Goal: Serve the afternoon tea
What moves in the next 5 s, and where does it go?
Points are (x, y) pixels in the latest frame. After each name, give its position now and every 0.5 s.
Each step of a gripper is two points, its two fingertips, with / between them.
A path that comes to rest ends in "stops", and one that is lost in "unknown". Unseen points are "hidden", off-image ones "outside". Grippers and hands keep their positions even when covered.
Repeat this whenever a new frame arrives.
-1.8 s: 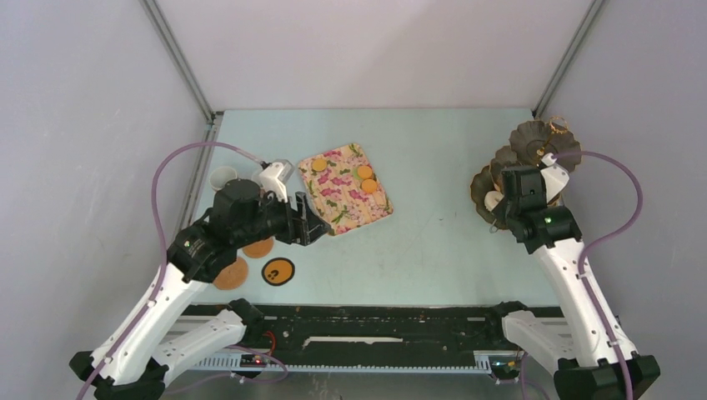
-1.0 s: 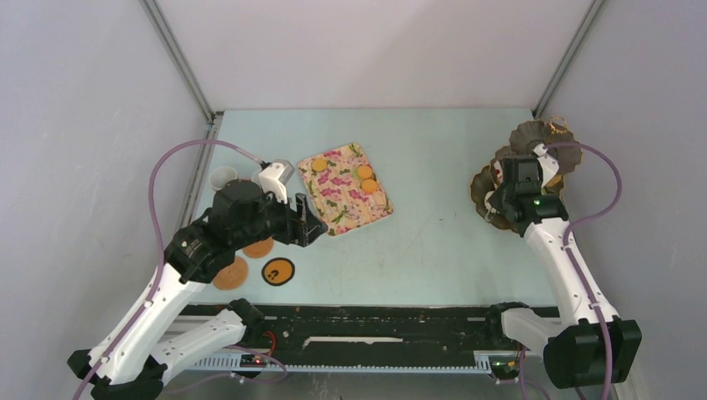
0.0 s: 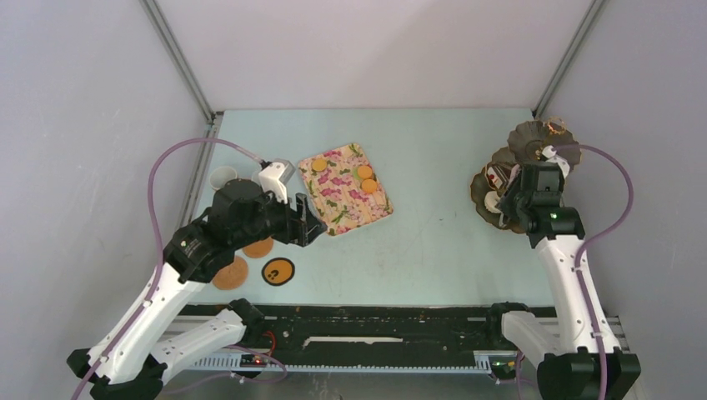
pink-tipped tongs: (510, 198) (494, 201) (403, 207) (387, 199) (382, 195) (380, 193) (378, 200) stops
robot's left gripper: (304, 219)/(325, 226) (305, 218)/(326, 225) (302, 215)/(323, 219) (297, 210)/(318, 210) (299, 211)/(320, 211) stops
robot's right gripper: (503, 201)/(514, 207) (486, 211)/(496, 213) (400, 214)/(409, 211) (377, 197)/(387, 196) (381, 205)/(393, 204) (375, 196)/(387, 194) (375, 202)/(386, 198) (367, 214)/(394, 204) (366, 214)/(385, 206) (373, 211)/(385, 206) (380, 208)/(383, 207)

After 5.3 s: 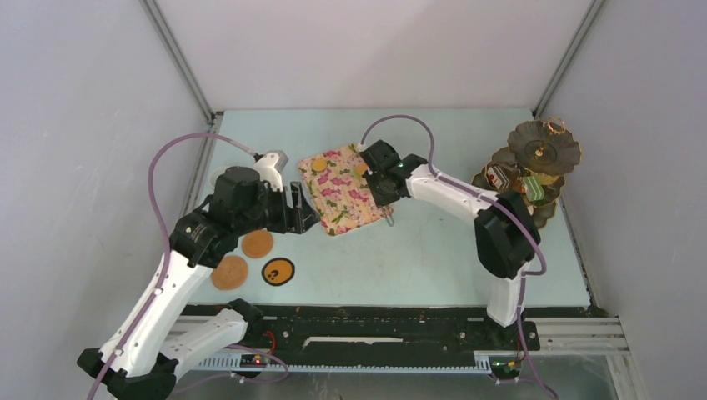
pink-tipped tongs: (380, 200) (482, 187) (508, 183) (520, 181) (523, 175) (512, 174) (431, 178) (381, 184) (379, 195) (375, 203) (376, 201)
round orange biscuit: hidden (505, 149) (515, 150) (527, 151) stops
robot's right gripper: (381, 203)/(384, 201) (483, 183)/(487, 185) (512, 195)/(515, 198) (516, 182)/(520, 185) (516, 176)/(524, 182) (508, 178)/(516, 183) (389, 180)/(396, 181) (380, 188)/(390, 182) (382, 189)/(392, 181) (394, 189)/(409, 185) (399, 185)/(411, 185)

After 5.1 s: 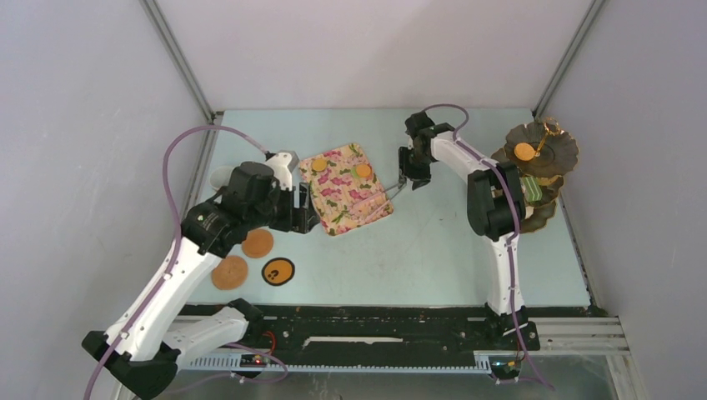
pink-tipped tongs: (377, 201) (392, 222) (381, 247) (372, 269) (374, 266) (373, 267) (364, 276) (349, 269) (346, 263) stops
robot's left gripper: (294, 214)/(318, 218) (297, 214)/(319, 216) (292, 222)/(312, 223) (313, 247)/(332, 252) (340, 266)/(355, 273) (386, 281)/(392, 286) (382, 286)/(382, 287) (350, 271)/(351, 271) (337, 277)/(338, 278) (332, 270)/(333, 270) (324, 257)/(332, 260)
robot's right gripper: (400, 187)/(412, 188) (401, 207)/(402, 207) (392, 217)/(392, 217) (392, 255)/(395, 257) (382, 239)/(403, 246) (390, 227)/(399, 229) (390, 252)/(397, 254) (388, 265)/(402, 271) (374, 238)/(387, 242) (354, 257)/(366, 260) (370, 257)/(396, 248)

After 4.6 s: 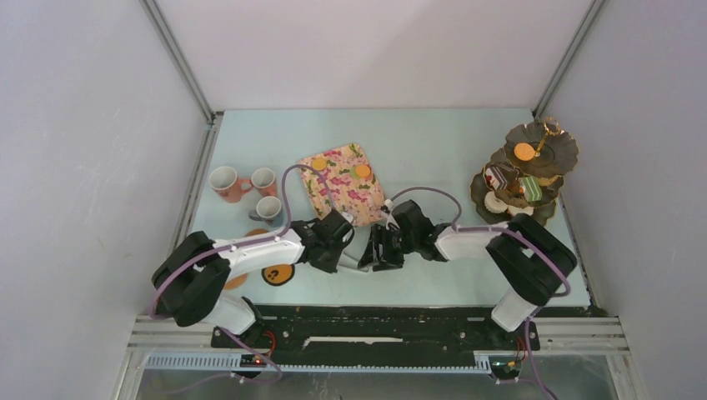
pink-tipped tongs: (344, 261) (344, 257) (334, 254) (335, 257) (335, 257) (349, 252) (360, 216) (375, 197) stops
robot's left gripper: (329, 267)/(331, 268) (317, 251)/(332, 254) (285, 236)/(305, 239) (272, 238)/(293, 241) (272, 236)/(294, 240) (276, 234)/(297, 237) (285, 223)/(306, 226) stops
robot's right gripper: (359, 265)/(372, 268) (372, 248)/(398, 237) (344, 271)/(359, 249) (326, 259)/(336, 244) (326, 258)/(337, 244) (339, 255)/(345, 248) (349, 207)/(359, 204) (370, 193)/(382, 189) (369, 191)/(382, 186) (365, 187)/(381, 180) (362, 194)/(377, 187)

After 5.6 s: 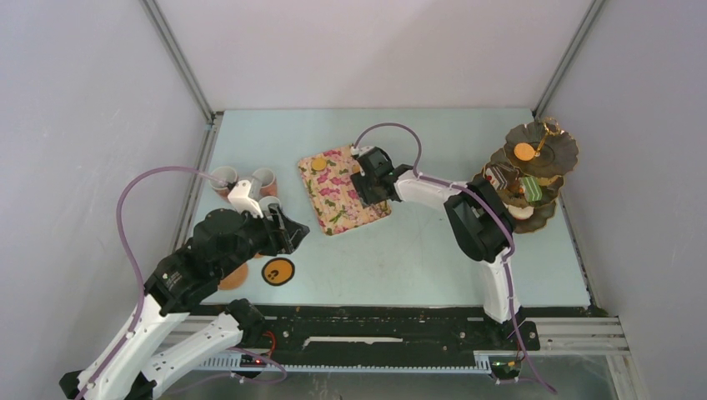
pink-tipped tongs: (372, 193) (372, 192) (373, 189) (397, 173) (463, 166) (530, 186) (539, 186) (543, 186) (542, 186) (531, 186) (515, 187)
robot's left gripper: (288, 226)/(307, 227) (288, 229)/(307, 229) (288, 229)/(306, 228) (289, 224)/(307, 225) (317, 205)/(334, 210) (318, 198)/(336, 209) stops
robot's right gripper: (364, 202)/(379, 195) (367, 195)/(375, 192) (367, 192)/(375, 188) (375, 185)/(384, 184) (493, 171)/(504, 173) (530, 192)/(542, 197) (537, 189)/(550, 193) (539, 183)/(551, 188) stops

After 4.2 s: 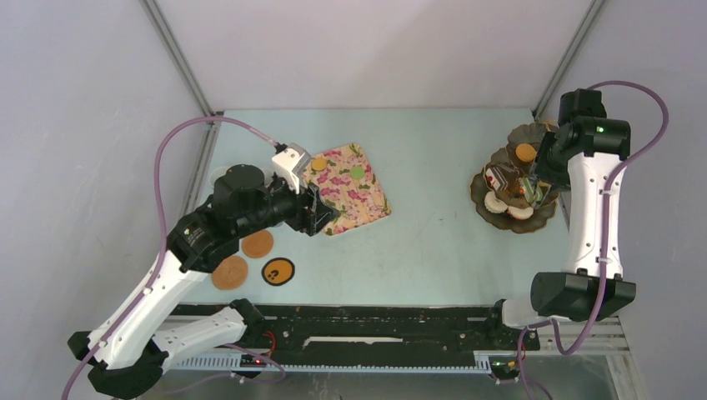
pink-tipped tongs: (541, 186) (525, 186) (508, 187) (475, 181) (413, 163) (379, 157) (373, 163) (368, 168) (366, 173) (368, 181) (369, 186)
robot's left gripper: (319, 198)/(338, 211) (319, 198)/(337, 211) (320, 198)/(338, 211) (313, 197)/(333, 208) (291, 188)/(312, 192) (288, 188)/(309, 189) stops
robot's right gripper: (537, 184)/(552, 189) (539, 183)/(555, 188) (532, 185)/(548, 189) (457, 196)/(471, 196) (373, 170)/(383, 173) (363, 159)/(373, 161) (367, 171)/(378, 170) (365, 174)/(376, 172) (361, 174)/(372, 172) stops

